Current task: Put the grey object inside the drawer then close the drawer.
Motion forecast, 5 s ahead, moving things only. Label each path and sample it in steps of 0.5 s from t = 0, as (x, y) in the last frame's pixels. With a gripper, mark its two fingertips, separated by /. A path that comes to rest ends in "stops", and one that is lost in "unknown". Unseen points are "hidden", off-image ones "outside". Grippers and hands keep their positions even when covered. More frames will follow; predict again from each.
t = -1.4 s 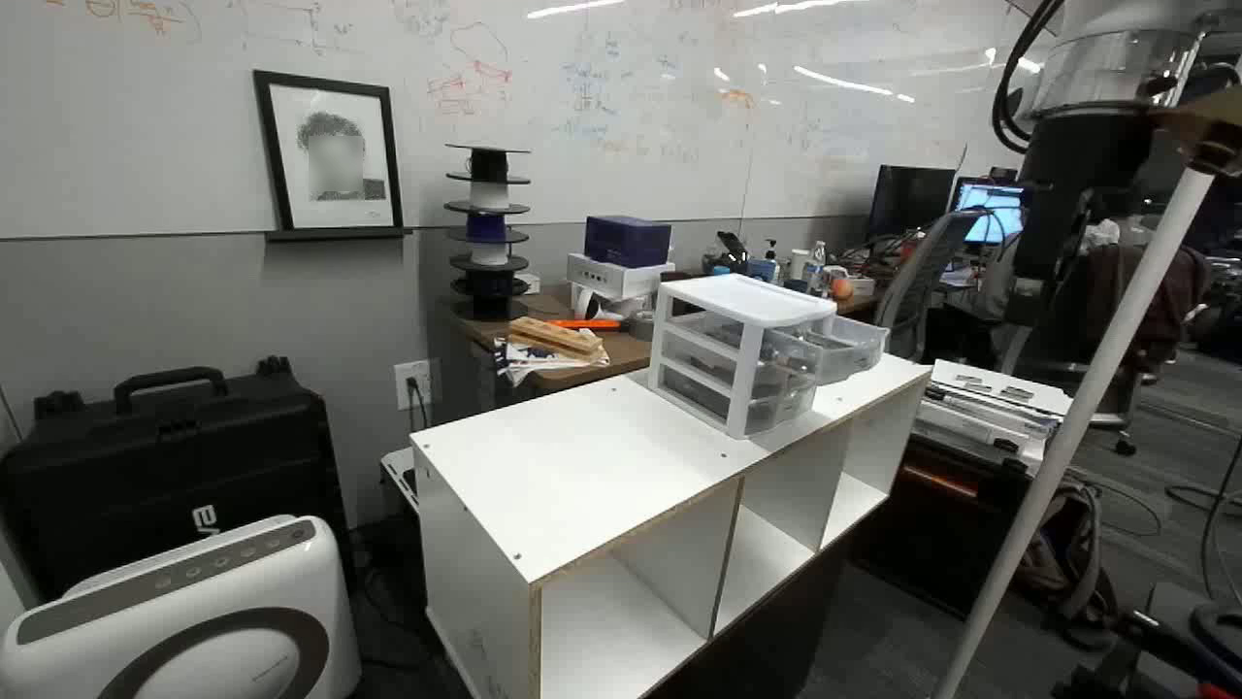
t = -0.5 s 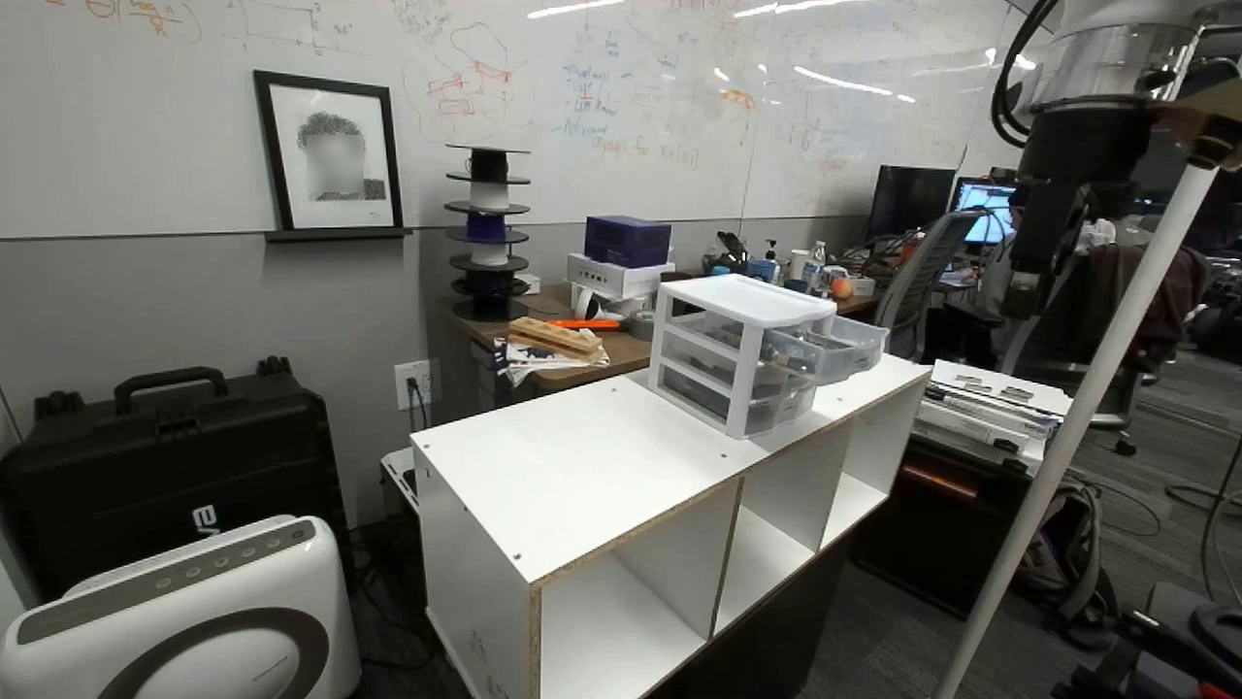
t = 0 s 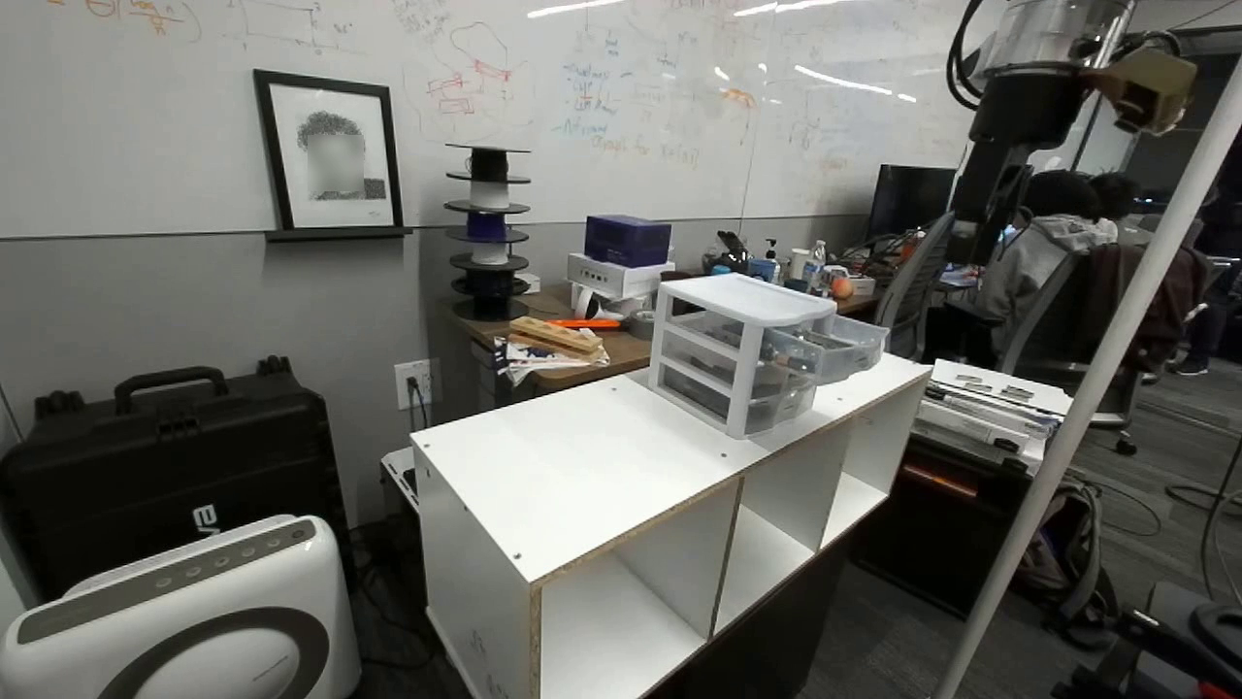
gripper: (977, 266)/(959, 267) (918, 261)/(884, 257) (903, 285)/(869, 285) (855, 328)/(826, 331) (831, 341)/(809, 349) (823, 357)/(802, 364) (806, 370)/(791, 376) (803, 369)/(799, 371) (808, 368)/(803, 370) (832, 314)/(828, 316) (842, 258)/(838, 259)

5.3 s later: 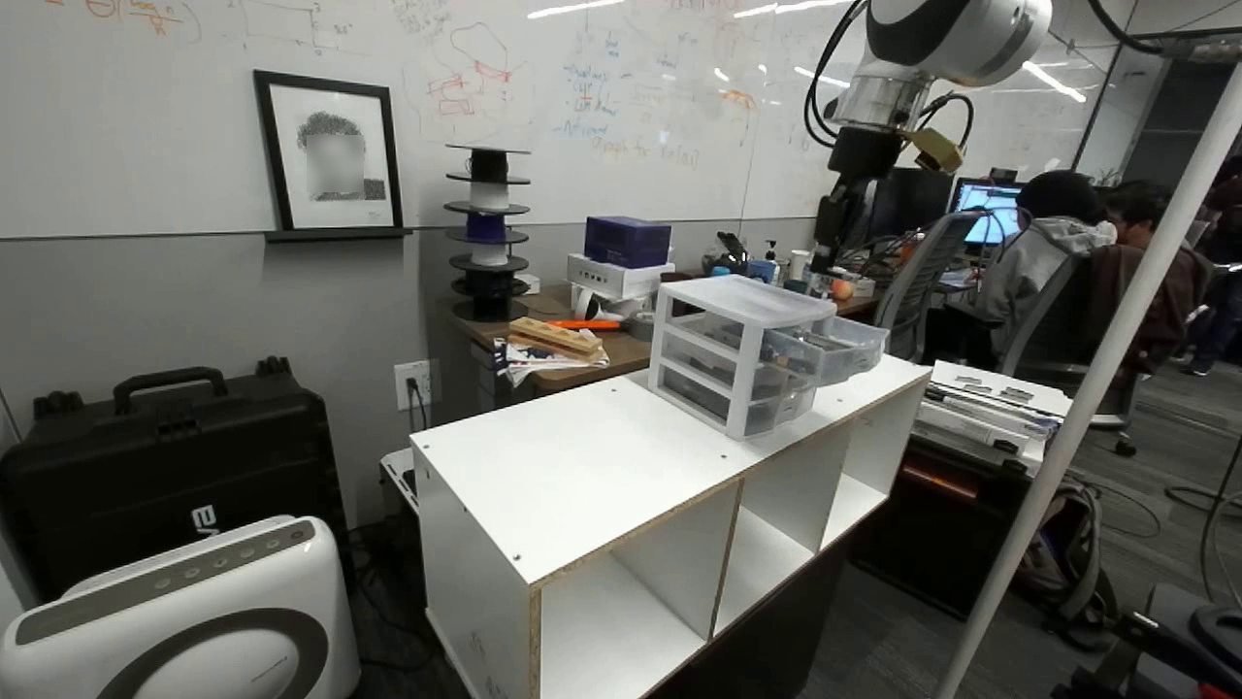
grey object: (817, 280) (824, 340) (828, 328) (816, 308) (812, 317) (813, 333) stops
gripper: (823, 271)/(819, 272) (824, 335)/(821, 338) (824, 322)/(821, 326) (801, 288)/(796, 290) (803, 306)/(799, 310) (815, 316)/(805, 328) (827, 304)/(814, 321) (845, 300)/(823, 303) (840, 300)/(827, 299) (847, 316)/(821, 317) (844, 326)/(814, 330)

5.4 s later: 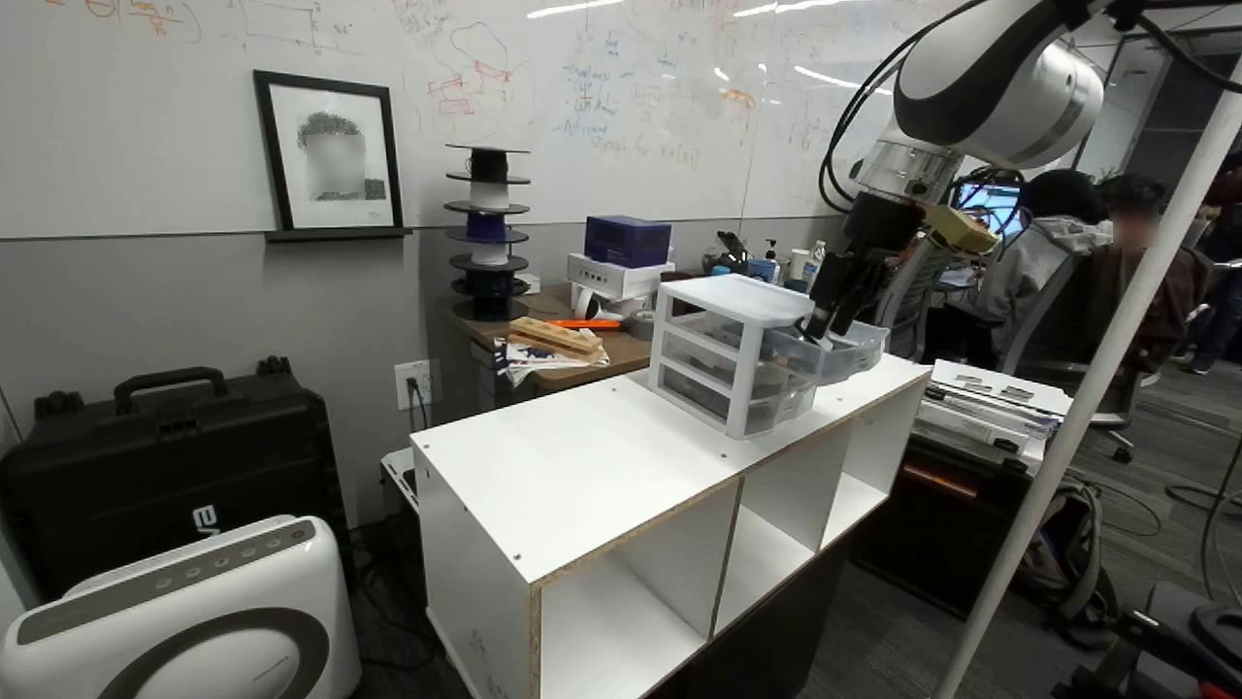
grey object: (815, 338) (815, 341) (815, 344) (815, 344) (815, 344) (815, 344) (808, 342) (795, 339) (768, 332) (742, 326) (736, 324)
clear plastic drawer: (817, 342) (817, 342) (817, 342) (817, 342) (817, 342) (817, 342) (809, 340) (795, 337) (767, 330) (740, 324) (735, 322)
gripper: (836, 333)/(814, 337) (822, 339)/(816, 341) (815, 337)/(808, 339) (826, 291)/(812, 294) (899, 268)/(872, 273) (935, 335)/(910, 347) (906, 366)/(886, 379) (872, 370)/(867, 372) (849, 362)/(844, 364) (808, 349)/(802, 351) (819, 351)/(805, 354)

